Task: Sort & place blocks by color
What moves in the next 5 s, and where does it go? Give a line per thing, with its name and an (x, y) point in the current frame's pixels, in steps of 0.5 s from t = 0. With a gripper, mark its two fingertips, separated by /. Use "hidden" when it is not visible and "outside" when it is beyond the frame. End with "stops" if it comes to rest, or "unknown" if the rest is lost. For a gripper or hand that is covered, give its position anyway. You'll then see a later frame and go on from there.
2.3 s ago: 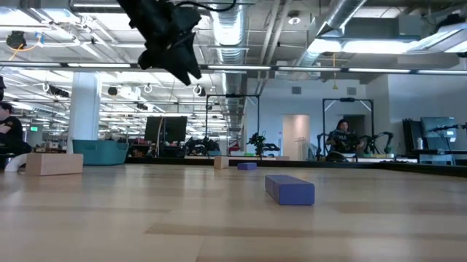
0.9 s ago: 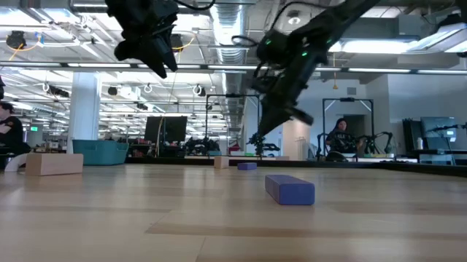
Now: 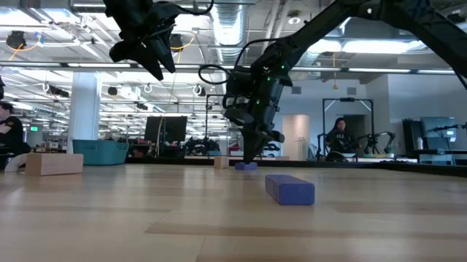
purple block: (246, 166) (247, 166) (247, 166) (247, 166) (252, 166) (257, 166) (268, 167) (292, 169) (311, 169) (325, 167) (377, 141)
robot's left gripper: (162, 79)/(172, 72) (162, 79)/(172, 72) (162, 79)/(172, 73) (161, 79)/(173, 72) (161, 79)/(173, 72) (159, 80)/(171, 74) (159, 80)/(170, 74) (158, 81)/(170, 74) (152, 83)/(161, 77) (159, 81)/(166, 78) (139, 127)/(145, 123)
robot's right gripper: (245, 163)/(245, 163) (246, 157)/(246, 157) (250, 158)/(250, 158) (250, 157)/(250, 157) (267, 168)/(267, 168) (276, 146)/(276, 146) (263, 164)/(263, 164) (310, 153)/(310, 153) (298, 140)/(302, 142) (301, 181)/(314, 180) (341, 140)/(346, 141)

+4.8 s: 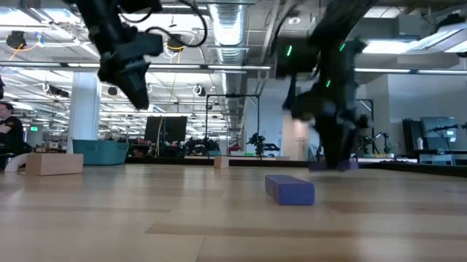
purple block: (333, 165) (442, 105) hidden hidden hidden hidden hidden hidden hidden hidden hidden
purple block: (290, 190) (290, 190) (290, 190) (290, 190) (290, 190) (290, 190) (290, 190) (290, 190) (279, 181) (326, 168) (364, 157)
robot's left gripper: (140, 109)/(146, 107) (145, 127)/(151, 121) (156, 118)/(162, 111) (178, 101)/(186, 91) (185, 93)/(195, 80) (194, 79)/(204, 62) (199, 58)/(207, 37) (182, 37)/(185, 7) (143, 62)/(148, 34) (137, 77)/(143, 53) (154, 83)/(164, 65)
robot's right gripper: (328, 169)/(333, 169) (459, 106)/(465, 108) outside outside outside outside (406, 43)/(373, 65) (315, 134)/(276, 129) (324, 200)/(283, 196) (306, 193)/(293, 192) (451, 128)/(427, 132)

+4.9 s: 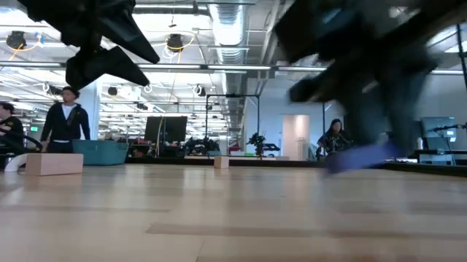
robot's left gripper: (149, 83)/(158, 65) (168, 68)/(179, 49) (170, 50)/(180, 29) (171, 52)/(182, 30) (171, 55)/(182, 32) (161, 38)/(174, 13) (98, 69)/(108, 60) (173, 80)/(177, 75) (189, 80)/(196, 74) (185, 80)/(196, 73) (184, 80)/(195, 74)
robot's right gripper: (407, 157)/(389, 159) outside outside outside outside outside (215, 59)/(229, 76) (243, 98)/(251, 103) (244, 120)/(241, 118) (231, 143)/(228, 143) (221, 143)/(221, 144)

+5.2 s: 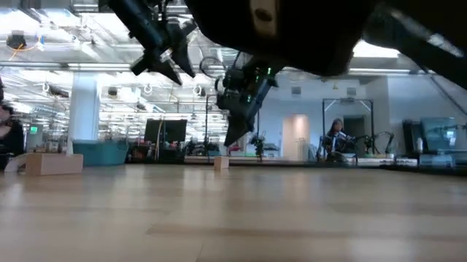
robot's left gripper: (182, 83)/(193, 76) (172, 90)/(183, 85) (172, 90)/(182, 85) (172, 93)/(182, 90) (222, 124)/(231, 120) (222, 154)/(232, 153) (224, 158)/(229, 157) (218, 154)/(218, 154) (219, 148)/(226, 146) (219, 152)/(230, 150) (222, 145)/(233, 141)
robot's right gripper: (224, 144)/(225, 145) (220, 140)/(220, 140) (217, 138)/(217, 138) (218, 128)/(218, 128) (256, 71)/(256, 71) (276, 47)/(276, 47) (271, 42)/(271, 42) (287, 35)/(287, 35) (315, 7)/(315, 7) (326, 44)/(326, 44) (319, 83)/(319, 83)

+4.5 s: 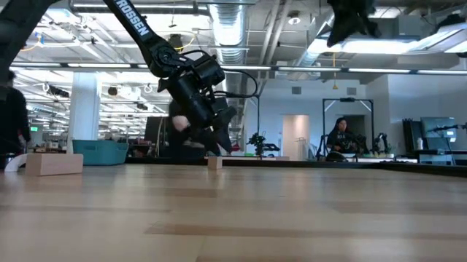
plain wooden block: (215, 162) (215, 162) (215, 162) (215, 162) (216, 162) (205, 160) (201, 104) (165, 77) (119, 68) (36, 44) hidden
robot's left gripper: (219, 152)/(230, 150) (222, 145)/(233, 141) (220, 129)/(234, 124) (209, 160)/(226, 158) (211, 163)/(216, 163) (202, 160)/(206, 160) (202, 111)/(205, 110) (167, 82)/(169, 79) (125, 81)/(121, 76) (66, 58)/(51, 49) outside
robot's right gripper: (326, 44)/(326, 44) (319, 83)/(319, 83) (319, 89)/(319, 89) (316, 101)/(316, 102) (305, 98)/(306, 98) (300, 74)/(300, 74) (304, 62)/(304, 62) (313, 52)/(313, 53) (306, 54)/(307, 57) (323, 89)/(323, 90) (311, 108)/(311, 109)

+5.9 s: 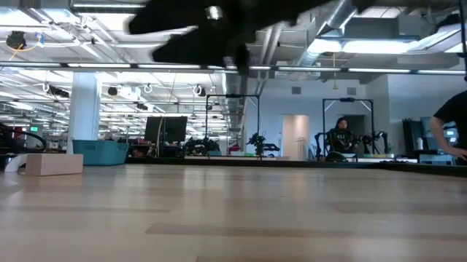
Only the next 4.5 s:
plain wooden block: (54, 164) (54, 164) (54, 164) (56, 164) (60, 163) (70, 153) (84, 137) (140, 114) (180, 59) (193, 8)
robot's left gripper: outside outside outside (3, 37)/outside (2, 40)/outside (3, 40)/outside (33, 37)/(12, 19) (73, 12)/outside (76, 10)/outside outside
robot's right gripper: (136, 34)/(160, 62) (50, 94)/(103, 108) (44, 153)/(93, 156) (31, 164)/(83, 163) (50, 156)/(92, 161) (54, 158)/(86, 162) (73, 130)/(101, 137) (138, 105)/(151, 115) (183, 61)/(194, 78) outside/(209, 3)

